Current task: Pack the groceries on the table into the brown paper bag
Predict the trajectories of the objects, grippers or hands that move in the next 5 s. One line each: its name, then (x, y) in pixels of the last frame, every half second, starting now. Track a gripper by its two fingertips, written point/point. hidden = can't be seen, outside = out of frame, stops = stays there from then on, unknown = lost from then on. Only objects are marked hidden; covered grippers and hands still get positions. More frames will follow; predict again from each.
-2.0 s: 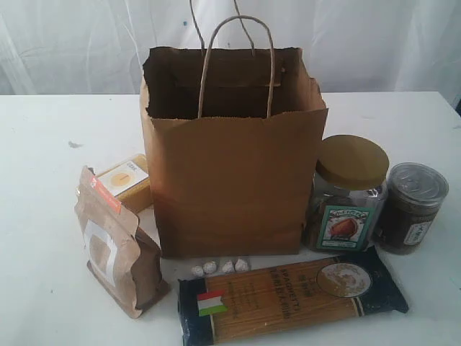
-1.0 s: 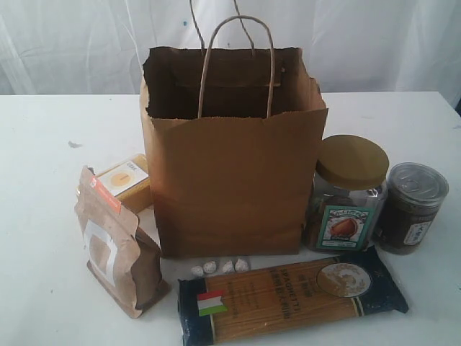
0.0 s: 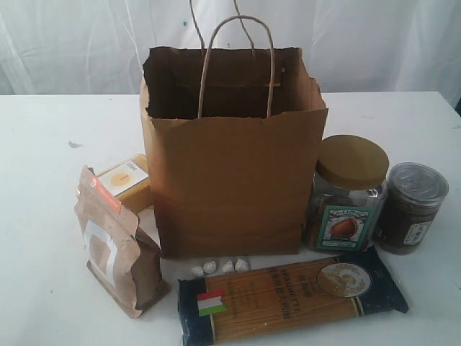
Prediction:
robot's right gripper: outside outside outside outside outside outside outside (388, 156)/(445, 126) (343, 163)/(381, 131) (344, 169)/(369, 129) (336, 176)/(374, 132)

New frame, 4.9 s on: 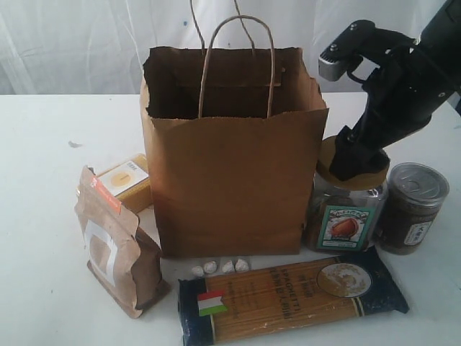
clear nut jar with gold lid: (347, 193) (347, 193) (347, 193) (347, 194) (351, 189) (362, 159) (378, 84) (351, 40) (295, 32) (243, 56) (237, 98)
robot's right gripper: (338, 175)/(376, 130) (331, 183)/(368, 141) (331, 182)/(367, 140) (328, 190)/(363, 149) (329, 184)/(365, 149) (337, 155)/(382, 120) (374, 52)/(440, 14) outside outside outside (200, 91)/(247, 55)

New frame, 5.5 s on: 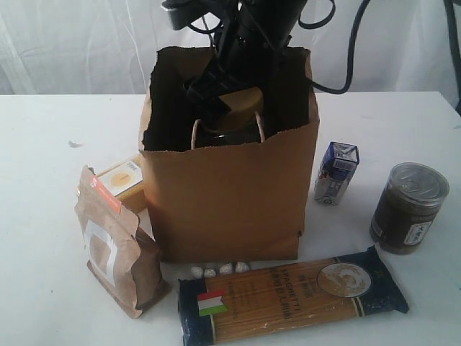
clear nut jar with gold lid: (230, 141) (229, 144) (228, 148) (225, 167) hidden hidden hidden hidden hidden hidden hidden
robot's right gripper: (201, 128)/(245, 95) (199, 135)/(244, 104) (198, 134)/(243, 104) (191, 134)/(240, 106) (187, 93)/(243, 65) (177, 43)/(240, 18) outside outside outside (456, 158)/outside (416, 179)/outside

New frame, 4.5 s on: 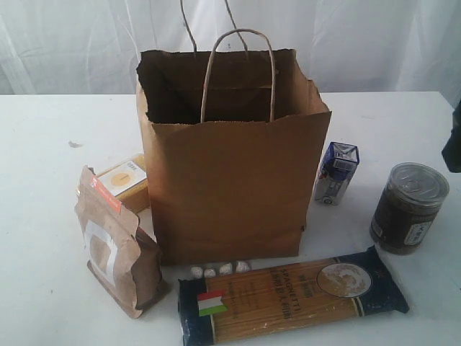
dark jar with silver lid: (408, 208) (408, 208) (408, 208) (408, 208) (410, 201) (418, 167) (398, 122) (336, 64) (299, 29) hidden hidden
brown paper bag with handles: (230, 154) (230, 154) (230, 154) (230, 154) (230, 154) (230, 154) (230, 154) (229, 155) (232, 157) (240, 163) (248, 169)
robot's right gripper: (456, 158)/outside (416, 179)/outside (402, 173)/outside (385, 190)/(451, 175) (378, 204)/(440, 190) (387, 204)/(435, 193) (410, 61)/outside outside (268, 30)/(323, 17) (248, 104)/(296, 89) (235, 105)/(296, 79)

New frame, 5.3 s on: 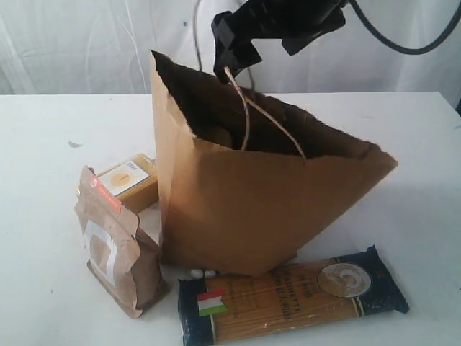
brown paper bag with handles: (252, 173) (239, 167) (239, 167) (239, 167) (239, 167) (239, 167) (239, 167) (237, 162) (231, 156) stops
robot's right gripper: (223, 77)/(286, 51) (223, 71)/(286, 44) outside outside outside (363, 303)/(363, 303) (291, 334)/(291, 334) (241, 294)/(241, 294) (226, 265)/(226, 265) (227, 270)/(227, 270) (230, 289)/(230, 288)

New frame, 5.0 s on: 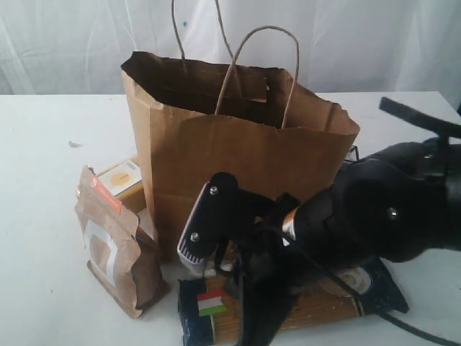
robot's right gripper: (230, 289)/(230, 288) outside (401, 252)/(401, 252) (393, 140)/(427, 141) (358, 126)/(403, 131) (350, 130)/(393, 138) (337, 135)/(377, 142) (326, 149)/(369, 157) (325, 157)/(366, 164) (318, 157)/(349, 160) (316, 164)/(351, 166)

